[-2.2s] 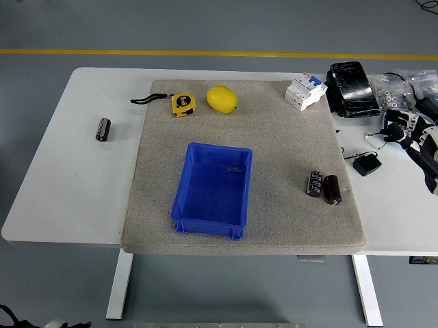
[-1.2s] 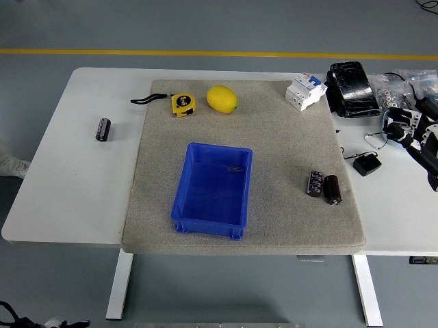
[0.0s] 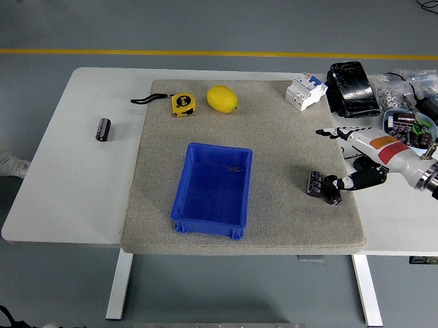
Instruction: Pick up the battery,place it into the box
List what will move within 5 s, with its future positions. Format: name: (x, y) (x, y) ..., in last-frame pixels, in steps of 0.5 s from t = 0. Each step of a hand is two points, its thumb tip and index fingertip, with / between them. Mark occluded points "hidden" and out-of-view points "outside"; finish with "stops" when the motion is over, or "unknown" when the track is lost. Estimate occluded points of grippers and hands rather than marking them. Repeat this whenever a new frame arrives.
dark brown cylindrical battery: (333, 189) (333, 189) (333, 189) (333, 189) (333, 191) (326, 180) (297, 154) (228, 166) (212, 192) (216, 199) (217, 198)
right robot hand: (324, 184)/(316, 132) (319, 195)/(307, 150) (333, 206)/(323, 167) (332, 206)/(326, 170) (331, 209)/(327, 176) (324, 198)/(322, 164) (296, 173)/(290, 138) (233, 181)/(217, 143) (237, 181)/(214, 134) (284, 172)/(269, 125) (313, 186)/(307, 147)
left robot hand: (86, 327)/(81, 327) (85, 325)/(80, 327) (86, 323)/(81, 327) (88, 323)/(83, 327) (88, 324)/(83, 327) (86, 325)/(82, 327) (84, 324)/(79, 327) stops

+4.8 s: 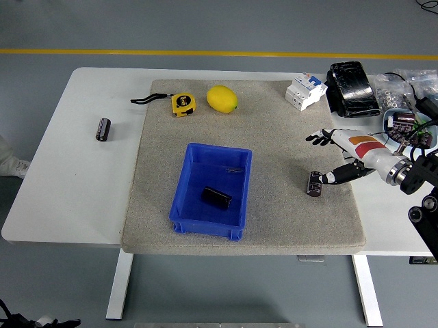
black battery with white print: (315, 184) (315, 184) (316, 184) (316, 183) (303, 167) (250, 154) (224, 175) (230, 177) stops
right robot hand: (314, 179)/(307, 139) (311, 196)/(308, 158) (311, 202)/(311, 169) (311, 199)/(315, 170) (299, 183)/(301, 153) (249, 172)/(245, 139) (229, 190)/(217, 161) (242, 165)/(229, 112) (332, 90)/(348, 41) (414, 106)/(428, 84) (413, 122)/(425, 100)

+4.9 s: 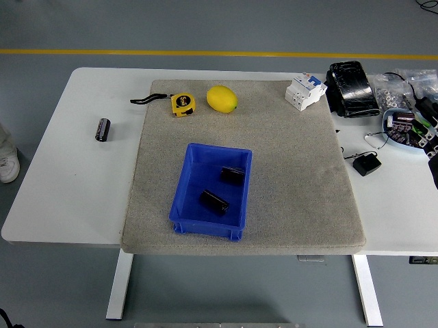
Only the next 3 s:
right robot hand: (413, 122)/(424, 100) (416, 122)/(430, 100) (420, 119)/(433, 98) (422, 121)/(435, 100) (418, 129)/(422, 118) (415, 127)/(420, 116) (421, 117)/(433, 96)

